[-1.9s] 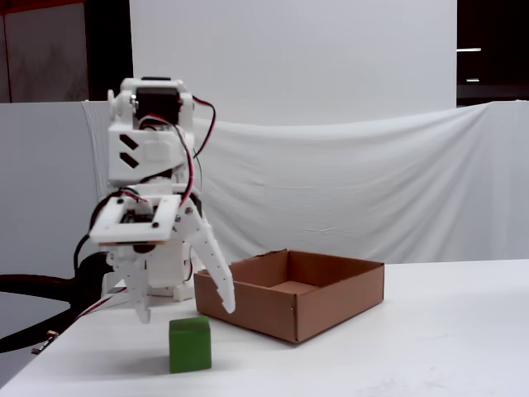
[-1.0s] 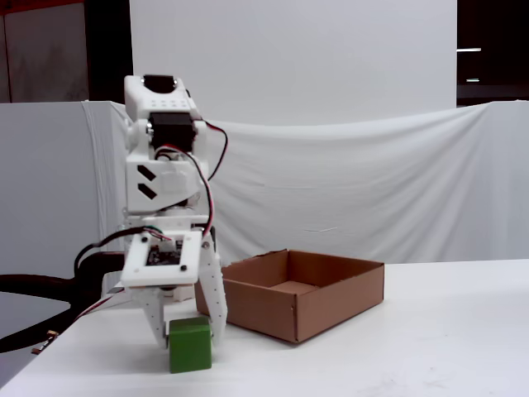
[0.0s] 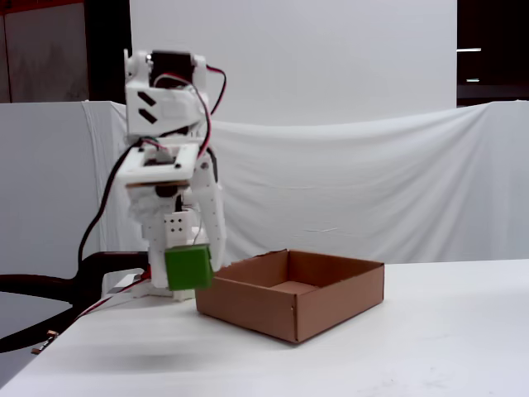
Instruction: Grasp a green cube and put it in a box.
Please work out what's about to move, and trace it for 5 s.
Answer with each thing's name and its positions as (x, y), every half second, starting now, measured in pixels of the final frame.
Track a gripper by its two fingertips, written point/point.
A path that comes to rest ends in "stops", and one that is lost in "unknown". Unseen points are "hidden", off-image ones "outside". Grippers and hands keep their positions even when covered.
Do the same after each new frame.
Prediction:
green cube: (188, 267) (267, 237) (297, 277) (289, 295) stops
gripper: (234, 280)/(243, 278) (287, 235)/(296, 232) (305, 272)/(312, 269) (291, 293)/(300, 292) (295, 279)/(323, 273) (267, 248)/(290, 237) (189, 293)/(195, 291) (173, 305)/(177, 304) (168, 307)/(179, 305) (157, 308)/(168, 307) (157, 308)/(168, 307)

